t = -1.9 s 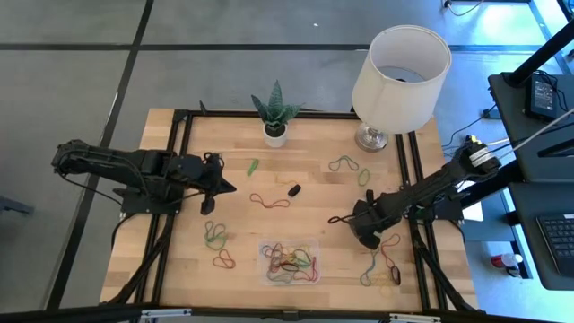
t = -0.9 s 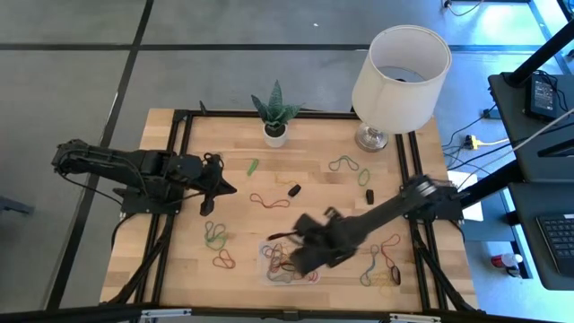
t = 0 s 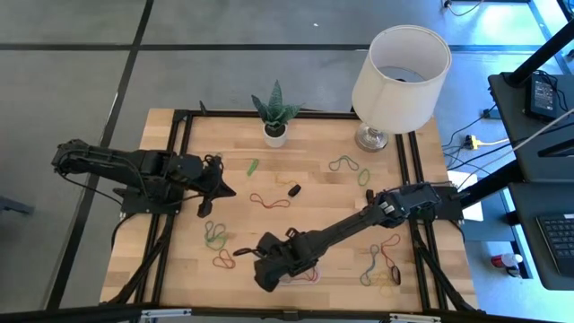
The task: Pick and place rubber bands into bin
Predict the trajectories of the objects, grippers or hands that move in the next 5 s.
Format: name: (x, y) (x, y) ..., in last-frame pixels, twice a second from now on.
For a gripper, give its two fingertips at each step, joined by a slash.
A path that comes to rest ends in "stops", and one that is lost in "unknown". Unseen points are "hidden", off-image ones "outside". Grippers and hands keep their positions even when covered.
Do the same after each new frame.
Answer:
robot's left gripper: (236, 195)/(236, 195) (235, 196)/(235, 197) (235, 196)/(235, 197) (236, 196)/(236, 196) (238, 188)/(238, 188) (234, 187)/(234, 188) (209, 185)/(215, 187) (206, 184)/(213, 187) (207, 189)/(213, 191) (218, 188)/(218, 188) (227, 178)/(227, 178)
robot's right gripper: (270, 261)/(272, 258) (277, 263)/(280, 258) (290, 251)/(290, 251) (293, 233)/(293, 233) (317, 219)/(317, 219) (348, 202)/(348, 202) (354, 198)/(354, 198) stops

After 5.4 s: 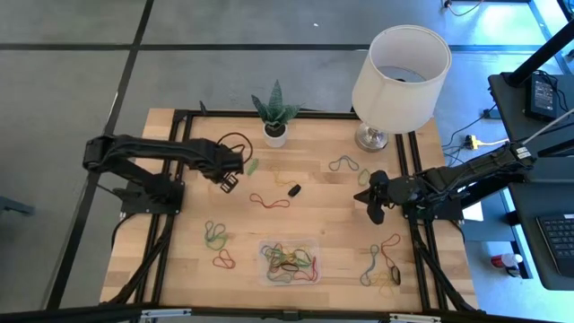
robot's left gripper: (216, 172)/(217, 174) (206, 186)/(213, 190) (210, 187)/(210, 187) (236, 189)/(236, 189) (275, 223)/(275, 223) (285, 257)/(285, 257) (275, 271)/(276, 272) (266, 255)/(272, 262) (251, 241)/(251, 241) (228, 245)/(228, 245) (207, 228)/(207, 228)
robot's right gripper: (354, 198)/(354, 198) (354, 198)/(354, 198) (353, 198)/(353, 198) (353, 197)/(353, 197) (355, 199)/(355, 199) (357, 206)/(357, 206) (358, 209)/(358, 209) (358, 209)/(358, 209) (358, 209)/(358, 209) (356, 209)/(356, 208) (353, 203)/(353, 203)

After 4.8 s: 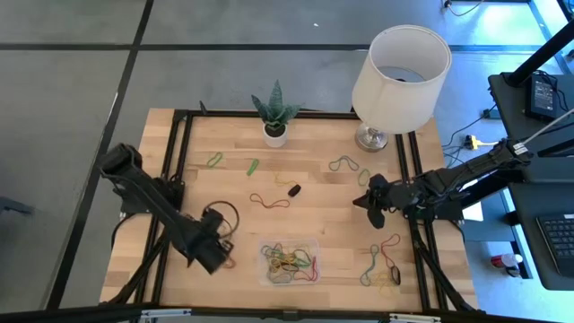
robot's left gripper: (213, 236)/(213, 236) (200, 224)/(205, 227) (204, 225)/(210, 228) (213, 222)/(213, 222) (243, 221)/(243, 221) (294, 242)/(294, 242) (294, 250)/(294, 250) (298, 252)/(299, 254) (299, 239)/(301, 243) (302, 222)/(302, 222) (285, 188)/(285, 188)
robot's right gripper: (353, 204)/(353, 204) (353, 203)/(353, 203) (353, 203)/(353, 203) (353, 203)/(353, 203) (352, 203)/(352, 203) (352, 203)/(352, 203) (352, 204)/(352, 204) (353, 204)/(353, 204) (352, 204)/(352, 204) (349, 199)/(349, 199) (354, 192)/(354, 192)

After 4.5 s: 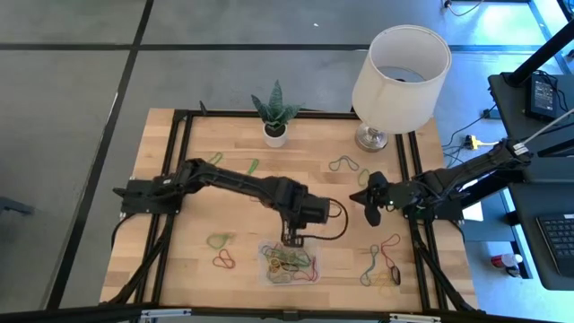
robot's left gripper: (302, 222)/(302, 222) (285, 188)/(285, 188) (250, 183)/(250, 183) (239, 184)/(239, 184) (239, 183)/(239, 183) (239, 183)/(239, 183) (237, 195)/(237, 195) (236, 198)/(236, 198) (236, 198)/(236, 198) (237, 197)/(237, 197) (245, 197)/(245, 197)
robot's right gripper: (349, 199)/(349, 199) (354, 192)/(354, 192) (370, 196)/(375, 195) (365, 199)/(376, 197) (365, 201)/(365, 201) (342, 199)/(343, 199) (304, 227)/(304, 226) (299, 259)/(299, 259) (300, 265)/(302, 260) (301, 265)/(305, 255) (314, 248)/(315, 247)

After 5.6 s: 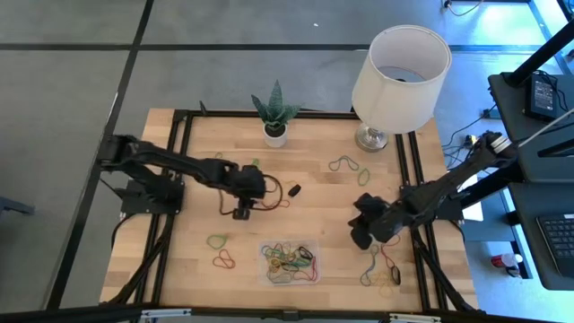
red rubber band: (269, 201) (269, 201) (269, 201) (269, 201) (269, 201) (269, 201) (268, 201) (268, 201) (271, 202) (277, 201) (294, 218)
robot's left gripper: (259, 195)/(258, 203) (264, 198)/(262, 204) (257, 204)/(257, 204) (270, 198)/(270, 198) (262, 199)/(264, 205) (262, 201)/(263, 206) (259, 206)/(260, 210) (264, 206)/(264, 210) (261, 210)/(261, 214) (265, 209)/(265, 209) (293, 217)/(293, 217)
robot's right gripper: (348, 226)/(348, 225) (350, 224)/(350, 224) (356, 220)/(356, 220) (357, 219)/(357, 219) (357, 219)/(357, 218) (356, 216)/(356, 215) (355, 216)/(355, 215) (355, 216)/(355, 216) (355, 216)/(355, 216) (355, 216)/(355, 216) (357, 220)/(357, 220)

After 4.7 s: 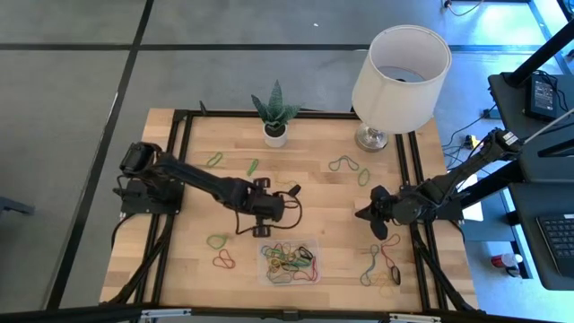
red rubber band: (281, 201) (303, 230) (299, 257) (292, 253) stops
robot's left gripper: (272, 209)/(272, 209) (304, 234)/(304, 234) (296, 265)/(296, 265) (281, 258)/(281, 258) (289, 251)/(293, 257) (294, 219)/(294, 220) (263, 194)/(263, 194) (249, 164)/(251, 168) (250, 160)/(254, 166) (253, 170)/(253, 170) (259, 180)/(259, 180)
robot's right gripper: (355, 216)/(355, 216) (358, 224)/(358, 224) (362, 231)/(361, 230) (361, 231)/(361, 230) (361, 231)/(361, 230) (356, 224)/(356, 224) (349, 215)/(349, 215) (347, 219)/(348, 219) stops

